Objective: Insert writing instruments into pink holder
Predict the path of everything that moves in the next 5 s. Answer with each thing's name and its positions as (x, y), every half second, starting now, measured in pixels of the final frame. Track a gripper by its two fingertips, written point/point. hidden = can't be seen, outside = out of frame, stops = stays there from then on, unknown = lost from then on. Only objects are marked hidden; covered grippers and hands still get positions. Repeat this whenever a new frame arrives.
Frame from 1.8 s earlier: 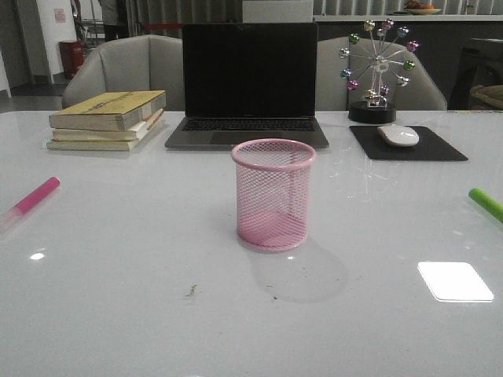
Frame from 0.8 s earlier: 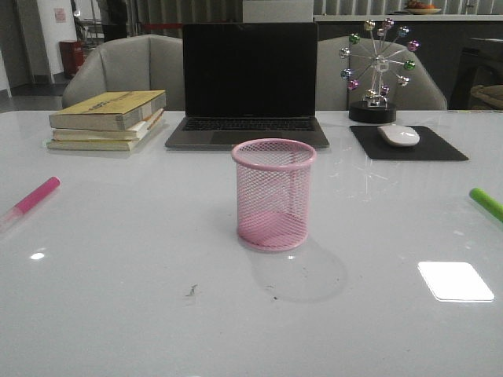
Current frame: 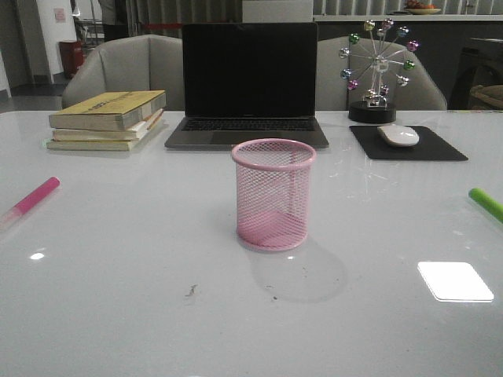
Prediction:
green highlighter pen: (498, 211) (498, 211) (498, 211) (498, 211) (498, 211) (498, 205) (487, 177) (426, 109) (354, 141) (283, 172) (270, 180)
robot's right gripper: outside outside outside outside (474, 200)/outside (475, 213)/outside (475, 167)/(498, 167) (403, 60)/(427, 62) (288, 36)/(312, 37) (257, 119)/(283, 115) (284, 44)/(324, 43)

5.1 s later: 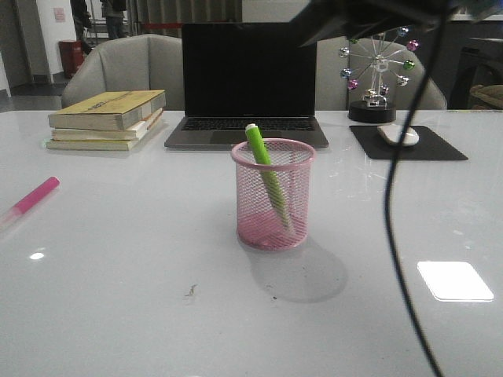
pink highlighter pen: (28, 204) (28, 204) (28, 204) (28, 204) (27, 204) (24, 204) (17, 203) (19, 108) (140, 52) (261, 77) (292, 144)
robot's left gripper: outside outside outside outside (19, 191)/(57, 190) (38, 194)/(63, 194) (41, 196)/(55, 195) (31, 80)/(48, 80) outside (296, 18)/(314, 17) (303, 89)/(323, 91)
robot's right gripper: (313, 33)/(356, 30) outside outside stops

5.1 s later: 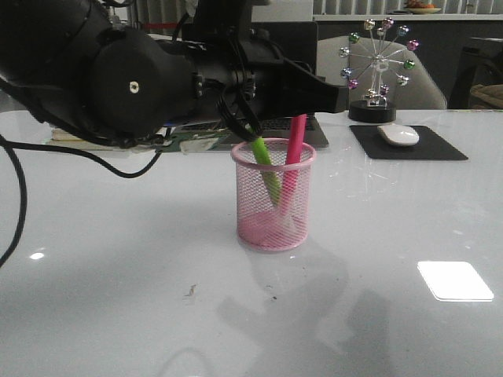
pink highlighter pen: (293, 159) (281, 183) stops
robot's left gripper: (300, 90)/(326, 92) (280, 28)/(315, 28) (102, 1)/(135, 1) outside outside outside outside stops

